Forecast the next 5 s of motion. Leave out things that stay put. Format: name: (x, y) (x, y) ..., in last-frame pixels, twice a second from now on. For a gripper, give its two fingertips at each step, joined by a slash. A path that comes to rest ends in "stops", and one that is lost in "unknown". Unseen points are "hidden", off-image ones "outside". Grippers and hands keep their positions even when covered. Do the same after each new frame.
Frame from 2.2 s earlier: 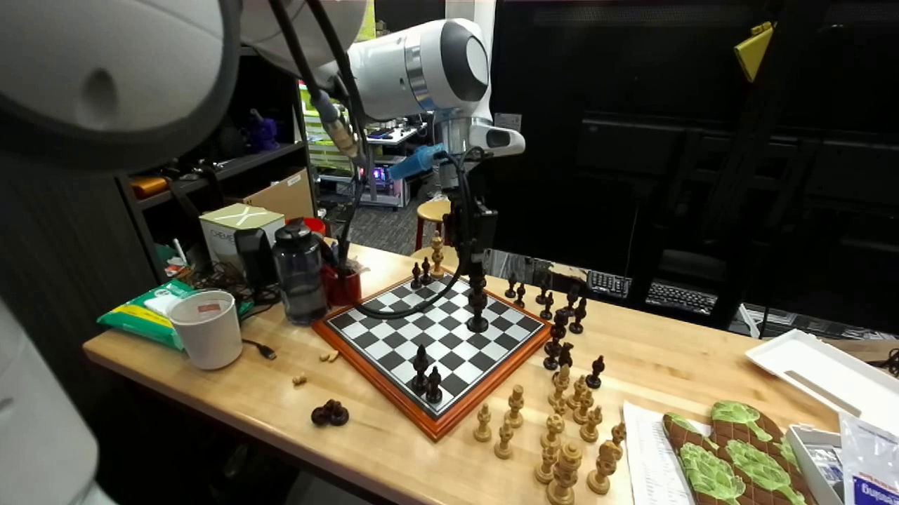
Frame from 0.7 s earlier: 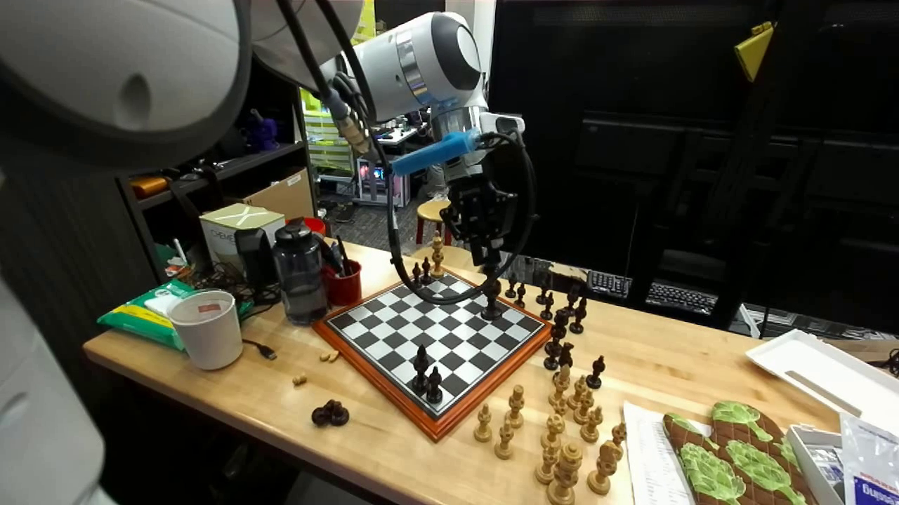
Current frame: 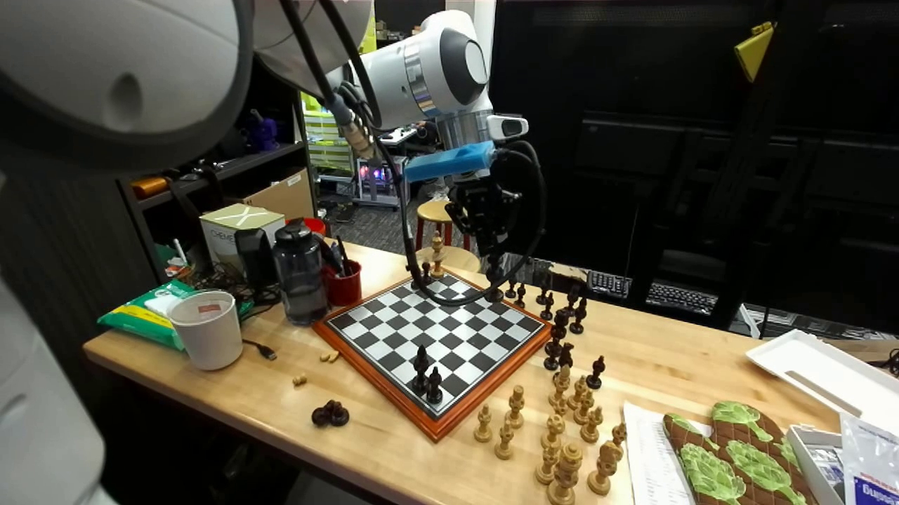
black chess king: (494, 272) (481, 284) (463, 290) (455, 294) (446, 301) (435, 309) (431, 307) (427, 303) (420, 305) (413, 306) (413, 306)
gripper: (500, 257)/(486, 257) (487, 270)/(475, 269) (462, 275)/(450, 274) (455, 274)/(444, 273) (447, 285)/(435, 284) (439, 288)/(426, 287) (439, 286)/(424, 286) (437, 281)/(423, 281) (430, 285)/(416, 285) (418, 290)/(406, 289) (417, 291)/(405, 290)

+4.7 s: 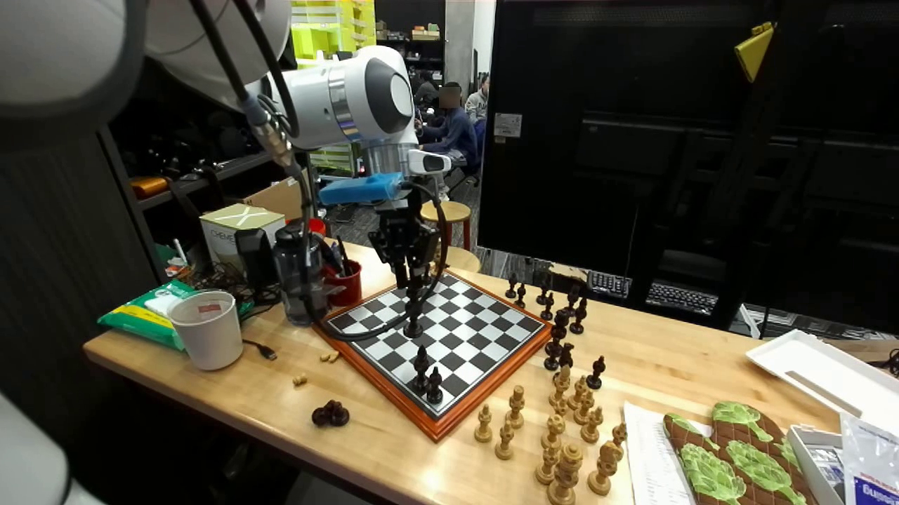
black chess king: (413, 306) (412, 308) (408, 312) (402, 317) (400, 318) (400, 318) (400, 318) (400, 324) (399, 331) (398, 338) (398, 342)
gripper: (417, 291)/(405, 289) (416, 292)/(404, 290) (409, 299)/(398, 298) (402, 305)/(391, 303) (402, 304)/(391, 302) (402, 304)/(391, 303) (402, 305)/(391, 303) (402, 309)/(391, 308) (401, 313)/(390, 311) (400, 322)/(389, 320) (399, 326)/(388, 324)

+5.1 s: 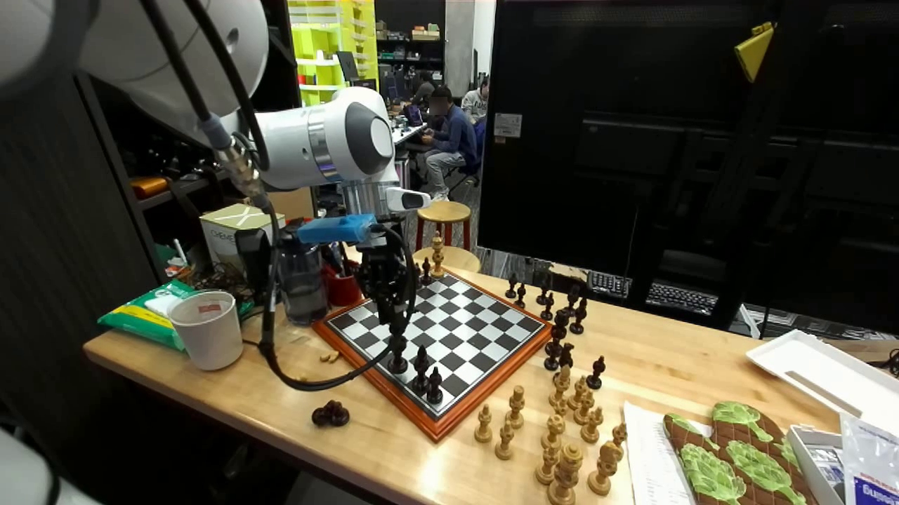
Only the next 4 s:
gripper: (399, 327)/(388, 325) (398, 329)/(387, 327) (399, 333)/(388, 331) (403, 337)/(392, 335) (409, 338)/(391, 334) (416, 333)/(381, 326) (398, 306)/(362, 302) (373, 285)/(335, 272) (367, 274)/(330, 260)

